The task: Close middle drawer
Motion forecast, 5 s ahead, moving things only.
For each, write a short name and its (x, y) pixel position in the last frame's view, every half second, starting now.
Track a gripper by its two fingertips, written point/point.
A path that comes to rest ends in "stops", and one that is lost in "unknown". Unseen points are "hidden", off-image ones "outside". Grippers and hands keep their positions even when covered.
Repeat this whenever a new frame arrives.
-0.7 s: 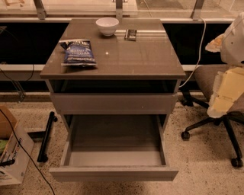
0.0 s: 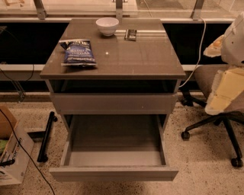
robot gripper: (204, 54)/(210, 113) (198, 76)/(203, 115) (192, 98)/(195, 118) (187, 116)/(189, 124) (181, 128)/(183, 135) (176, 139)/(178, 147) (169, 146)/(171, 153) (162, 150)/(164, 157) (157, 156)/(159, 162) (154, 161)/(157, 167) (155, 166)/(158, 172)

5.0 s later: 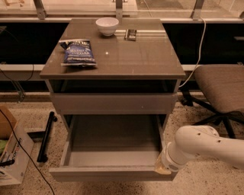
gray wooden drawer: (114, 146) (114, 146) (114, 146) (114, 146) (115, 142) (115, 135) (115, 128) (115, 127) (115, 124) (115, 120) (115, 116)
robot gripper: (155, 166)/(158, 172) (158, 172)/(161, 177) (157, 175)/(161, 179) (155, 176)/(158, 180) (152, 173)/(155, 177) (150, 168)/(153, 172) (148, 165)/(151, 168) (148, 161)/(151, 165) (149, 152)/(151, 156) (149, 143)/(152, 146) (148, 141)/(151, 144)

